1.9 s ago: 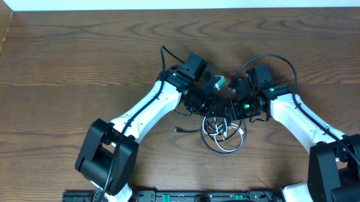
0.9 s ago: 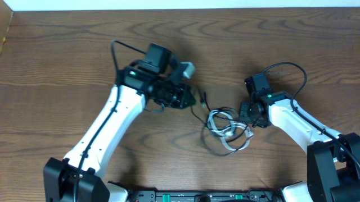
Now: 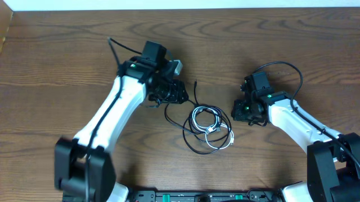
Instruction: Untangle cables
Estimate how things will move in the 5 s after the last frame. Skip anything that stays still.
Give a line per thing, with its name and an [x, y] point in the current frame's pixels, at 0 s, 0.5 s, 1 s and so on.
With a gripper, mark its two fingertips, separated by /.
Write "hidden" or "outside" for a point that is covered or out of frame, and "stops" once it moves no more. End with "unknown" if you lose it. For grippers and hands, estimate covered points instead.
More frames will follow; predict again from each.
white cable: [213, 126] [213, 126] [213, 124] [213, 121] [217, 114] [217, 109] [209, 108] [188, 104] [176, 103] [172, 104] [184, 117]
black cable: [200, 127] [200, 127] [199, 124] [203, 120] [215, 117] [221, 112] [221, 111] [214, 111] [205, 110] [197, 108] [193, 120]
black cable: [206, 119] [206, 119] [205, 117] [209, 116] [220, 114] [229, 112] [238, 113] [256, 124] [260, 123] [255, 117] [243, 112]
robot's left gripper: [177, 98]/[188, 99] [192, 115]/[202, 116] [198, 120]/[198, 120] [203, 110]/[203, 110] [209, 109]/[210, 109] [187, 89]/[188, 90] [173, 89]/[174, 89] [118, 81]/[119, 80] [90, 80]/[91, 79] [104, 74]/[105, 73] [138, 86]/[152, 81]
robot's right gripper: [232, 114]/[240, 115] [229, 115]/[238, 116] [229, 115]/[237, 115] [211, 109]/[217, 108] [222, 113]/[231, 113] [241, 116]/[253, 119] [245, 120]/[258, 123] [260, 120]/[273, 126] [261, 121]/[274, 127] [235, 105]/[248, 108] [225, 108]/[233, 108]

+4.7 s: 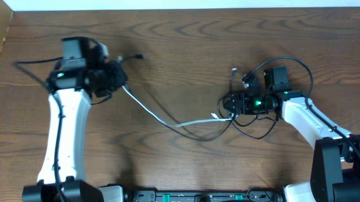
white cable: [172, 116] [193, 117] [209, 122] [210, 123] [209, 123] [208, 123] [208, 123] [208, 122] [233, 110] [247, 114] [250, 117]
black cable: [194, 118] [192, 122] [191, 125] [191, 124] [191, 124] [190, 124] [190, 123] [189, 123] [192, 117] [191, 114] [188, 114]
black cable: [246, 111] [240, 112] [236, 113] [234, 113] [231, 113] [228, 113] [228, 113] [227, 113] [223, 107] [215, 107] [207, 105]
robot's left gripper: [125, 77]/[126, 77] [148, 90]/[163, 85] [170, 93]/[186, 91] [184, 93]/[201, 94] [199, 97]/[213, 98] [202, 104]/[213, 104] [201, 108]/[211, 108] [202, 109]/[203, 109] [178, 95]/[179, 95] [149, 72]/[150, 72] [140, 71]/[141, 71]
robot's right gripper: [224, 106]/[235, 106] [226, 109]/[232, 109] [224, 117]/[228, 116] [228, 117]/[228, 117] [219, 118]/[219, 118] [222, 111]/[222, 111] [222, 111]/[222, 111] [223, 111]/[223, 111] [279, 110]/[279, 110] [300, 121]/[300, 121] [295, 117]/[295, 117]

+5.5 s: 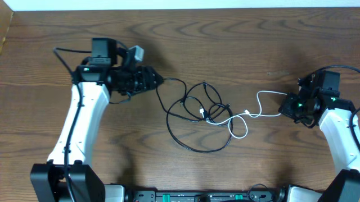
white cable: [247, 116] [244, 118] [244, 118] [244, 118] [244, 118] [244, 118] [243, 119] [216, 107] [214, 96] [211, 84] [210, 83]
black cable: [206, 105] [206, 105] [206, 105] [206, 105] [206, 105] [206, 105] [205, 107] [200, 105] stops
robot's left gripper: [150, 84]/[163, 80] [184, 98]/[198, 99] [212, 115]/[226, 120] [222, 117]/[233, 128] [220, 118]/[228, 127] [220, 120]/[227, 127] [219, 130]/[220, 131] [187, 98]/[188, 98] [189, 84]/[190, 85] [197, 69]/[197, 70] [197, 69]/[198, 70]
robot's right gripper: [282, 107]/[282, 108] [276, 112]/[282, 115] [276, 112]/[282, 115] [276, 112]/[281, 115] [276, 112]/[281, 115] [276, 113]/[281, 115] [276, 113]/[282, 115] [280, 115]/[285, 117] [258, 107]/[266, 109] [217, 107]/[226, 97] [200, 106]/[209, 91]

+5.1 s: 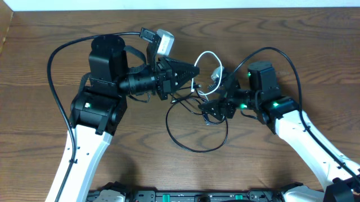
white cable: [210, 82] [213, 82] [208, 117] [225, 94] [249, 74] [273, 54] [319, 71] [336, 94] stops
robot's left gripper: [198, 68]/[198, 69] [202, 68]/[202, 69] [191, 71]/[195, 75] [178, 79]/[184, 81] [171, 85]/[178, 86] [167, 88]/[173, 88] [163, 90]/[170, 90] [163, 90]/[170, 90] [160, 90]/[168, 90] [158, 98]/[165, 98] [157, 99]/[165, 99]
robot's right gripper: [199, 105]/[208, 89] [200, 96]/[202, 93] [209, 92]/[209, 92] [231, 42]/[231, 42] [262, 7]/[262, 7] [318, 14]/[318, 14] outside outside [315, 77]/[329, 85] [242, 98]/[256, 99] [222, 118]/[229, 117]

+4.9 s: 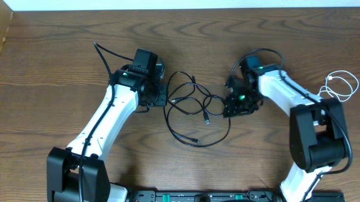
black cable: [196, 115] [191, 116] [187, 118] [185, 119] [187, 122] [189, 125] [190, 126] [190, 126] [190, 126] [188, 124] [187, 122]
black cable: [199, 102] [192, 103] [185, 104] [182, 105] [183, 108] [184, 110] [184, 111] [184, 111] [184, 111] [184, 108] [183, 105]
robot's left gripper: [157, 99]/[165, 99] [157, 99]/[165, 99] [159, 98]/[170, 99] [167, 97]/[178, 97] [171, 101]/[181, 101] [171, 102]/[181, 102] [171, 102]/[181, 102] [171, 102]/[181, 102] [171, 102]/[181, 102] [171, 102]/[181, 102] [175, 104]/[185, 103]
robot's right gripper: [224, 116]/[232, 115] [217, 122]/[217, 122] [208, 119]/[208, 119] [204, 103]/[204, 103] [216, 113]/[217, 113] [215, 109]/[222, 103] [207, 112]/[211, 108] [206, 113]/[210, 108] [206, 113]/[210, 108] [208, 111]/[208, 111] [205, 98]/[205, 98]

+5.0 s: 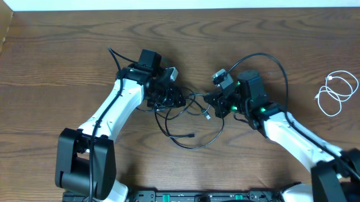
black cable: [187, 122] [187, 122] [186, 122] [184, 125] [181, 127] [180, 128] [179, 126] [176, 125] [176, 128] stops
black cable: [183, 105] [183, 106] [182, 108] [182, 111] [181, 114] [182, 115] [182, 114] [181, 111] [181, 114] stops
robot's left gripper: [175, 104]/[185, 103] [183, 101]/[192, 100] [190, 100]/[190, 100] [183, 101]/[183, 101] [201, 106]/[201, 106] [206, 107]/[206, 107] [197, 105]/[198, 105] [183, 100]/[183, 100] [198, 105]/[199, 105] [208, 112]/[209, 112] [209, 111]/[210, 111]
robot's right gripper: [205, 98]/[205, 98] [204, 96]/[204, 96] [204, 96]/[204, 96] [214, 103]/[220, 101] [201, 105]/[204, 102] [201, 106]/[205, 100] [210, 111]/[210, 111] [229, 112]/[229, 112] [205, 108]/[211, 103] [202, 111]/[206, 106] [202, 106]/[203, 105]

